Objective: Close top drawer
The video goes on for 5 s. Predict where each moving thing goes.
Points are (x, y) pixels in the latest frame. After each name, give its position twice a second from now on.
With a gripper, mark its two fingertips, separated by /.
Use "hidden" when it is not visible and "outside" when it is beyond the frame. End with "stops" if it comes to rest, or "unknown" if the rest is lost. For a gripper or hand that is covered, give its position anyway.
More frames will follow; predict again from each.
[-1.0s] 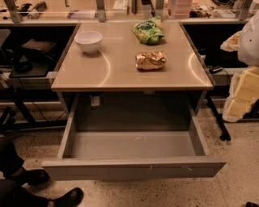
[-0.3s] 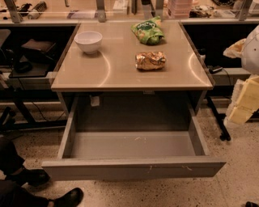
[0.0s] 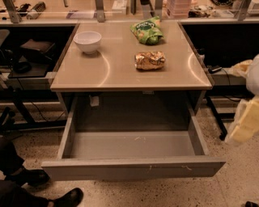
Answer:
robot gripper: (229, 72)/(230, 143) (239, 99)/(244, 173) (238, 120)/(245, 189) (231, 136)/(241, 198) (224, 152)/(236, 205) (215, 163)/(227, 205) (204, 164)/(215, 205) (199, 158)/(207, 205) (203, 159)/(212, 205) (217, 168)/(225, 205) (201, 177)/(210, 205)

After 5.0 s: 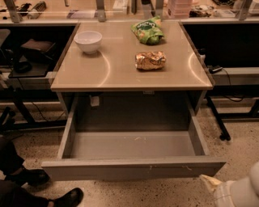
gray drawer: (134, 136) (134, 136) (134, 133) (133, 128) (133, 121) (133, 116) (133, 113) (133, 109) (132, 105) stops
robot gripper: (201, 177)/(210, 205) (175, 181)/(184, 205) (167, 174)/(178, 205) (165, 164)/(177, 204) (167, 148)/(176, 196) (167, 134)/(172, 187) (159, 124)/(163, 173) (151, 113)/(154, 159) (144, 102)/(146, 149) (149, 105)/(150, 153) (154, 110)/(154, 154)

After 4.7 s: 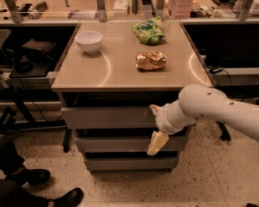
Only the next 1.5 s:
robot gripper: (150, 106)/(151, 154) (156, 111)/(155, 155) (161, 116)/(159, 156) (165, 120)/(162, 157)

